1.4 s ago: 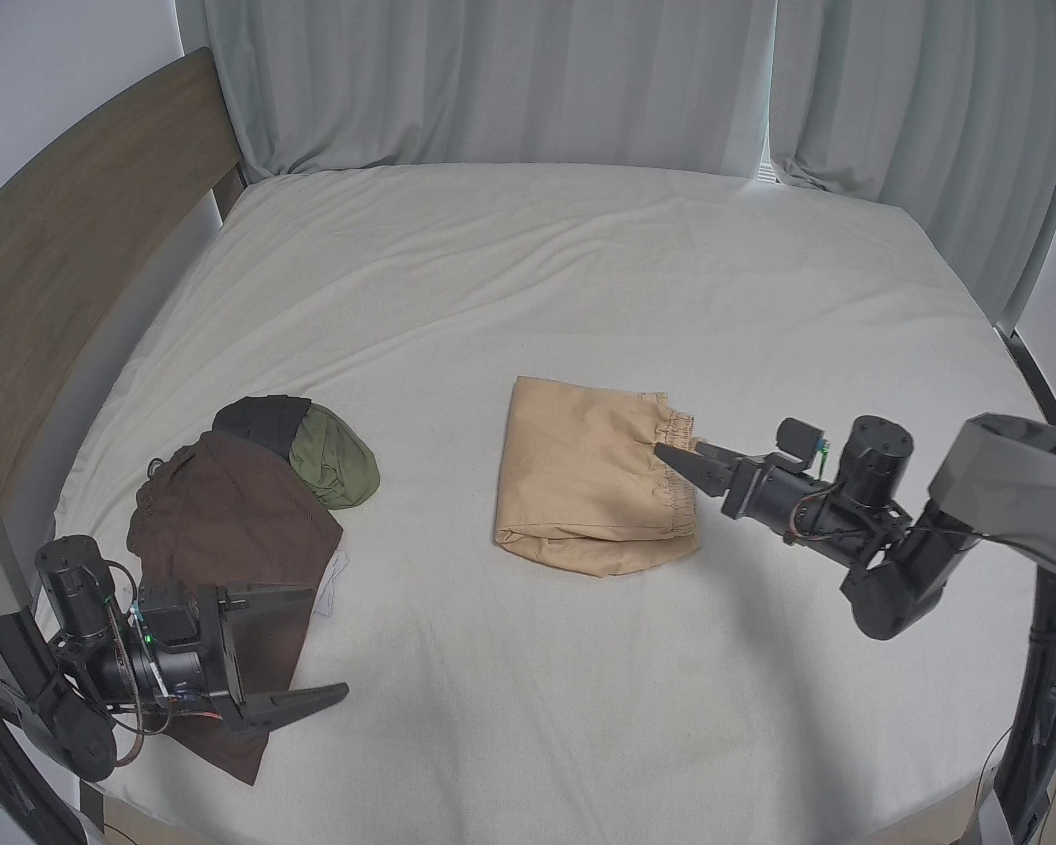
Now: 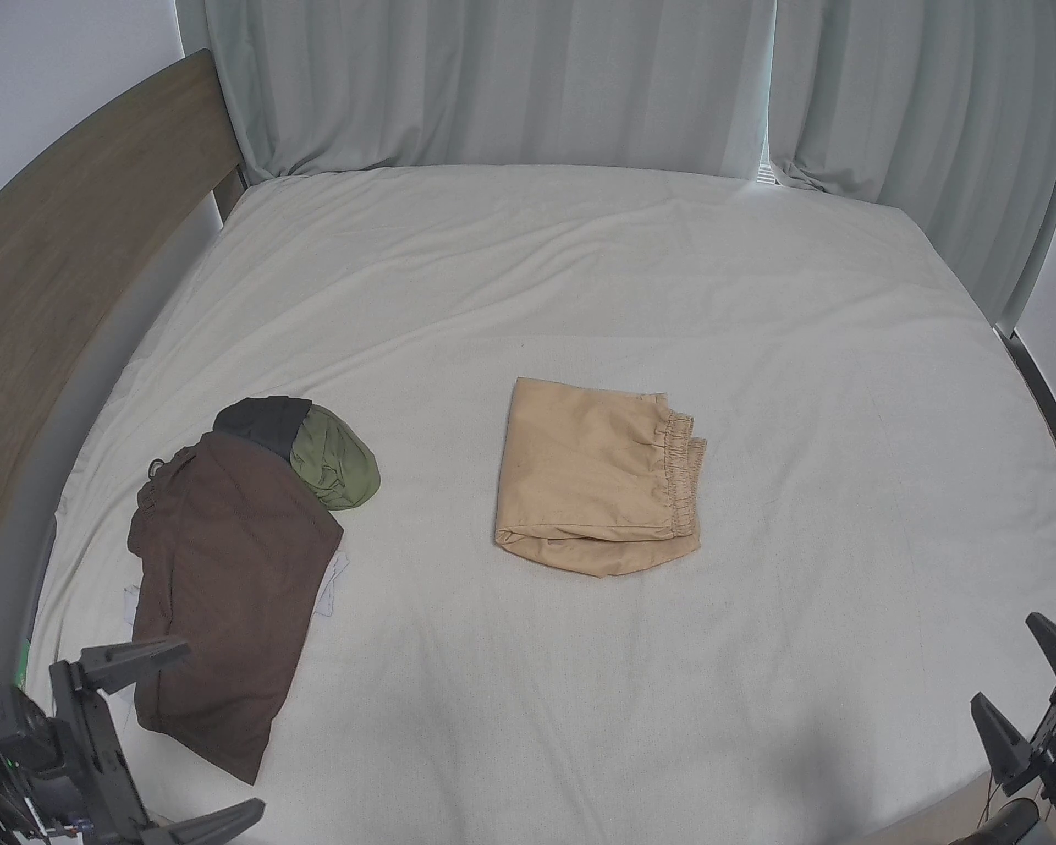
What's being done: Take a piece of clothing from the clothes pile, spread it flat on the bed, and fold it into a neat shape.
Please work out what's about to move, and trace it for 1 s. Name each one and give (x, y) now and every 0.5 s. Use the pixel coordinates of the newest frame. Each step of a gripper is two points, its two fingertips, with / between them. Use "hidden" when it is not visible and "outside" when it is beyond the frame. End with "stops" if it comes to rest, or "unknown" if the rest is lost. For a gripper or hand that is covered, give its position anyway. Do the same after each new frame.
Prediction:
robot's left gripper: (187, 649)/(255, 799) (91, 708)/(171, 787) (44, 708)/(117, 745)
robot's right gripper: (977, 694)/(1030, 616) (999, 698)/(1055, 653) (994, 707)/(1052, 665)

